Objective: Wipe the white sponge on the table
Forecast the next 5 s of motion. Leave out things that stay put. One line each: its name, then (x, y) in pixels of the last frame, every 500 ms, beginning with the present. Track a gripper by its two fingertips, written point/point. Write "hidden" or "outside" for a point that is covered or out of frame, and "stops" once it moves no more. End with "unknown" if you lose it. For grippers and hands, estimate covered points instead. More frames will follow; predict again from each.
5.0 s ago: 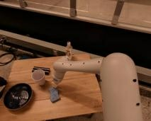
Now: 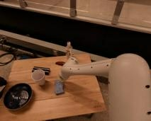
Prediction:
light blue sponge: (59, 87) (60, 87) (62, 86) (63, 86) (64, 85) (65, 84) (66, 84) (67, 83) (68, 83) (69, 82) (70, 81)
robot's right gripper: (60, 80)/(61, 79) (61, 79)/(61, 78) (61, 78)/(61, 77) (61, 77)/(61, 76) (60, 77)/(61, 76) (60, 77)/(61, 76) (60, 77)/(61, 76) (60, 77)/(61, 76) (66, 74)/(66, 74) (74, 73)/(75, 73) (71, 74)/(72, 74)

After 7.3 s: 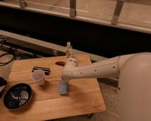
light blue sponge: (64, 87) (63, 87) (63, 84) (70, 82) (74, 79) (70, 78) (69, 79) (69, 82) (68, 84) (67, 85) (67, 85)
robot's right gripper: (65, 79)/(65, 79) (64, 79)/(65, 78) (65, 77)/(65, 76) (71, 71)/(72, 70) (76, 73)/(76, 72) (71, 71)/(72, 71) (69, 72)/(69, 71) (68, 74)/(69, 74) (67, 77)/(68, 76) stops

